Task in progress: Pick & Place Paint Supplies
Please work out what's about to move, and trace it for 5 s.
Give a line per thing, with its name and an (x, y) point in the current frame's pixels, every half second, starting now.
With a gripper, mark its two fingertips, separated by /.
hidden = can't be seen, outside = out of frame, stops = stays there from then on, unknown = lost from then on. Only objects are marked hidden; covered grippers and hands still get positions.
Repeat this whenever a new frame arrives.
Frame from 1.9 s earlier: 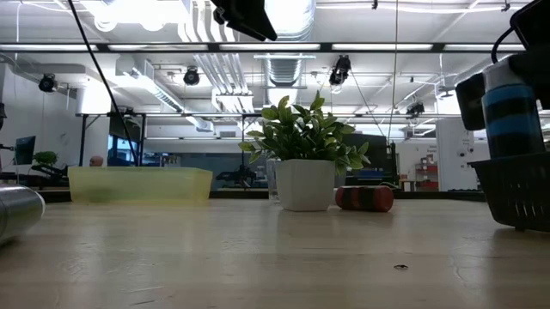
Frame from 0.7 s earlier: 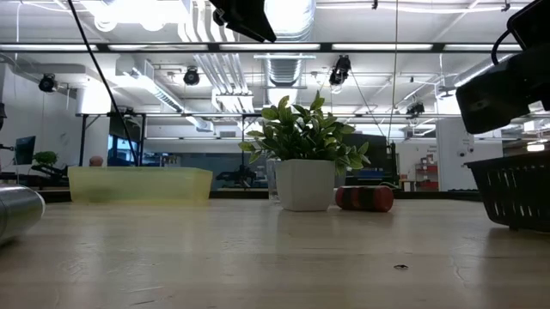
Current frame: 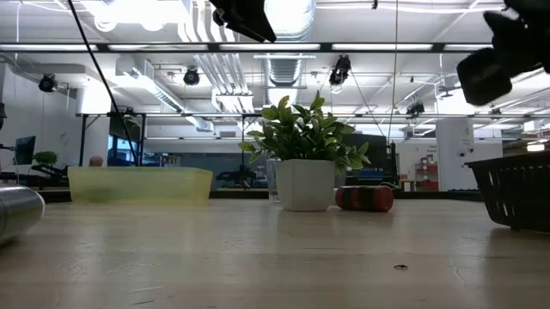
dark metallic spray can: (14, 213) (14, 213) (14, 213) (14, 213) (15, 213) (17, 214) (26, 217) (101, 183) (219, 104) hidden hidden
robot's left gripper: (263, 41)/(274, 42) (247, 47)/(251, 32) (126, 59)/(62, 29) (85, 155)/outside (59, 196)/outside (57, 213)/outside (66, 226)/outside (100, 197)/(59, 202) (258, 86)/(250, 87) outside outside
robot's right gripper: (503, 6)/(487, 18) outside outside outside outside outside outside outside outside outside outside

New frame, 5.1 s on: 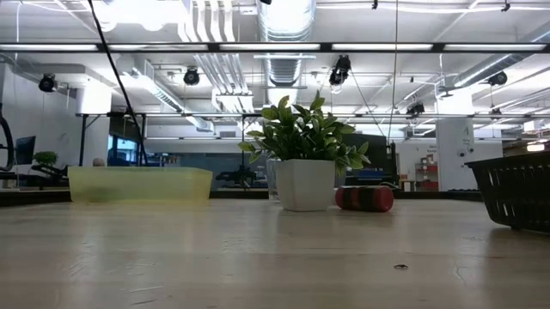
dark metallic spray can: hidden hidden hidden hidden hidden hidden hidden hidden (512, 114) (515, 127) (530, 146)
robot's left gripper: outside outside outside outside outside (239, 29)/(249, 31) (239, 40)/(249, 41) (241, 39)/(250, 39) stops
robot's right gripper: outside outside outside outside outside outside outside outside (514, 61)/(488, 79) (511, 93)/(488, 106) (537, 121)/(506, 133)

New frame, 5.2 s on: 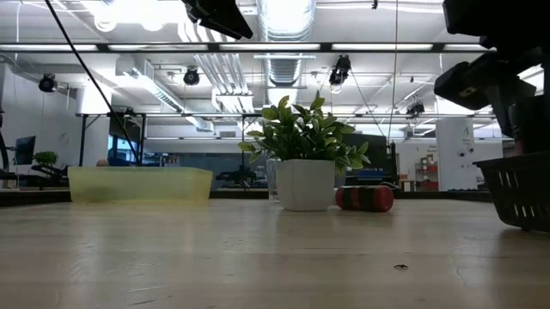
red paint bottle with black stripes: (363, 198) (363, 198) (363, 198) (363, 198) (363, 198) (363, 198) (363, 198) (364, 198) (366, 198) (378, 195) (389, 192)
robot's right gripper: outside/(515, 133) outside/(517, 125) outside/(504, 126) (541, 29)/(472, 81) (364, 72)/(376, 93) (369, 173)/(383, 175) (376, 194)/(394, 197) (386, 204)/(397, 205) (378, 201)/(388, 201) (379, 208)/(384, 207) (431, 189)/(431, 190)

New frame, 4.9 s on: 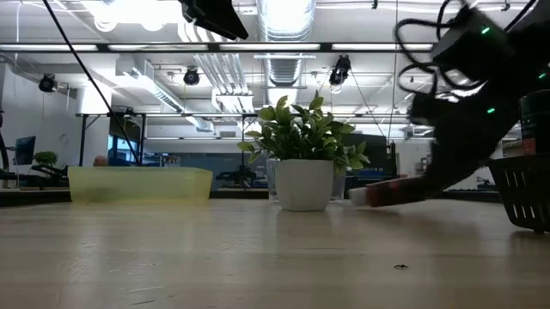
robot's left gripper: (236, 39)/(247, 39) (236, 39)/(247, 38) (235, 40)/(245, 40) (235, 40)/(245, 41) (235, 40)/(245, 41) (234, 42)/(244, 42) (232, 52)/(242, 53) (232, 52)/(242, 53) (230, 51)/(239, 52) (208, 15)/outside (181, 52)/(176, 24)
robot's right gripper: (412, 198)/(413, 199) (470, 78)/(468, 89) outside outside outside outside outside outside outside outside outside

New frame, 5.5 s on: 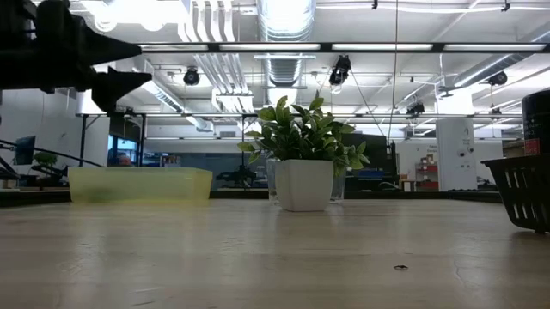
robot's left gripper: (153, 78)/(143, 52) (150, 95)/(141, 71) stops
robot's right gripper: outside outside outside outside outside (477, 33)/(442, 58) (457, 60)/(434, 75) stops

